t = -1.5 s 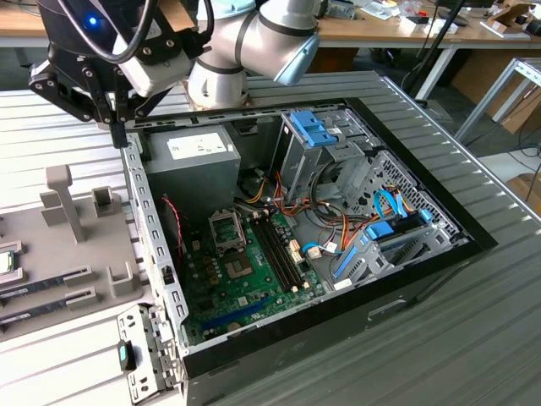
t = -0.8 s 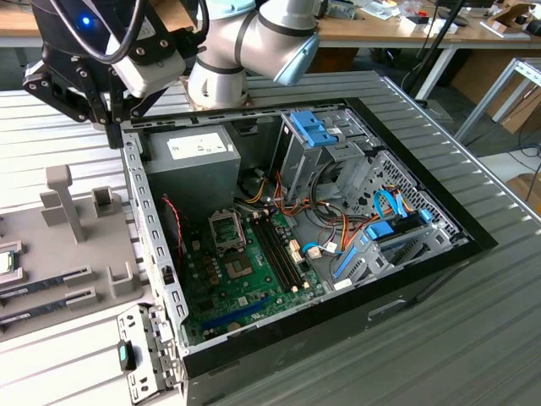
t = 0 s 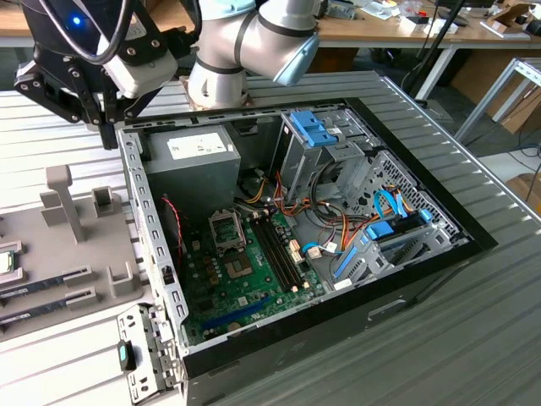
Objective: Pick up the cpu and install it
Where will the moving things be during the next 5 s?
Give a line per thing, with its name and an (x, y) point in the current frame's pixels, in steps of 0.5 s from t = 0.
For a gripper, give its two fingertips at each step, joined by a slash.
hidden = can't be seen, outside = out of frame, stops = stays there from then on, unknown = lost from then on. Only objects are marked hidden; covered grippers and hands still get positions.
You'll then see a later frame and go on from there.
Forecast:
gripper: (111, 144)/(110, 144) (104, 144)/(103, 145) (102, 145)/(102, 145) (100, 145)/(99, 145) (97, 145)/(97, 145) (95, 146)/(94, 146) (93, 146)/(92, 146) (92, 146)/(91, 146) (90, 146)/(90, 146) stops

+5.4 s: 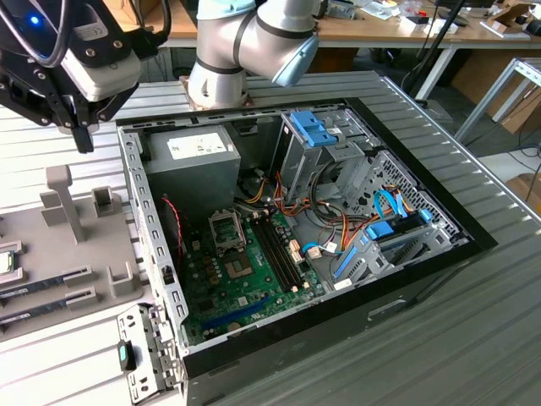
gripper: (86, 147)/(85, 147) (84, 147)/(84, 147) (83, 147)/(82, 147) (81, 147)/(81, 148) (80, 148)/(79, 148) (78, 148)/(78, 148) (77, 148)/(76, 148) (74, 148)/(73, 148) (71, 149)/(71, 149) (69, 149)/(68, 149) (66, 149)/(66, 149)

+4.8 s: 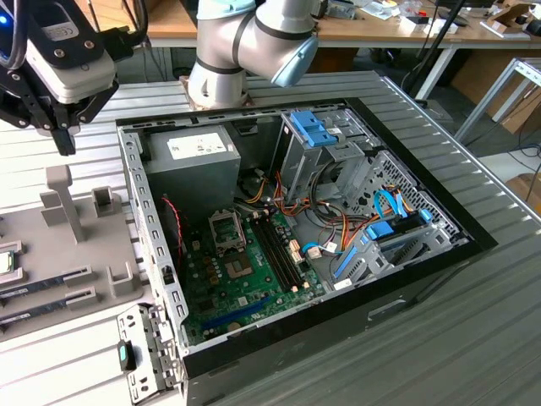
gripper: (67, 149)/(67, 149) (65, 150)/(64, 150) (63, 150)/(62, 150) (60, 150)/(59, 150) (58, 151)/(57, 151) (55, 151)/(54, 151) (53, 151)/(52, 151) (51, 151)/(50, 151) (47, 152)/(47, 152) (45, 152)/(44, 152) (43, 153)/(43, 153)

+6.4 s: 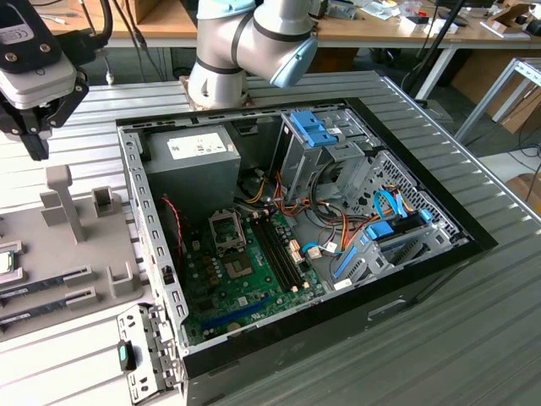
gripper: (40, 154)/(39, 154) (39, 154)/(38, 155) (38, 155)/(38, 155) (38, 156)/(37, 157) (37, 158)/(36, 158) (36, 159)/(36, 159) (36, 159)/(35, 159) (35, 160)/(34, 160) stops

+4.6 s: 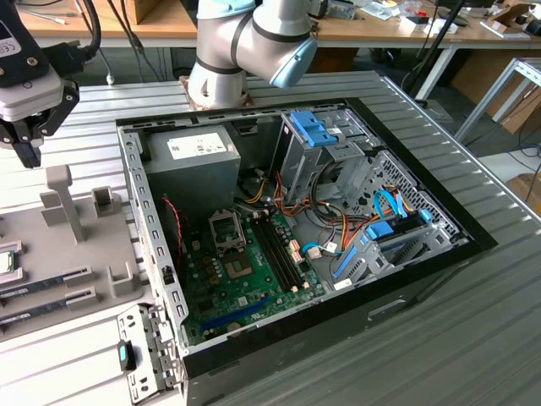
gripper: (32, 162)/(32, 162) (31, 162)/(31, 163) (31, 163)/(30, 163) (31, 163)/(30, 163) (30, 164)/(29, 164) (29, 164)/(29, 164) (29, 164)/(28, 165) (20, 165)/(19, 165) (15, 169)/(14, 169) (13, 173)/(12, 173) (12, 176)/(11, 176)

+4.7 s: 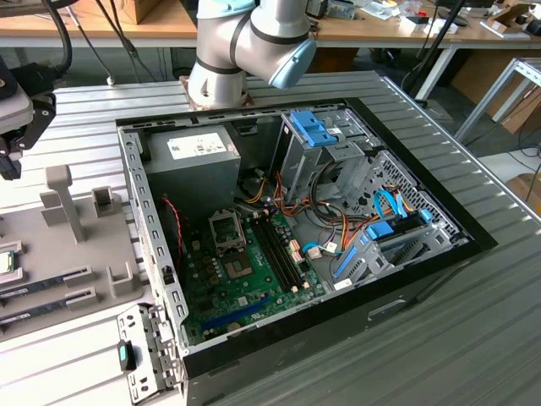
gripper: (13, 174)/(12, 174) (12, 177)/(11, 177) (11, 179)/(11, 179) (11, 181)/(10, 181) (11, 183)/(10, 183) (11, 184)/(10, 184) (9, 188)/(9, 189) (8, 190)/(7, 190) (7, 191)/(7, 191) (5, 193)/(5, 193) outside

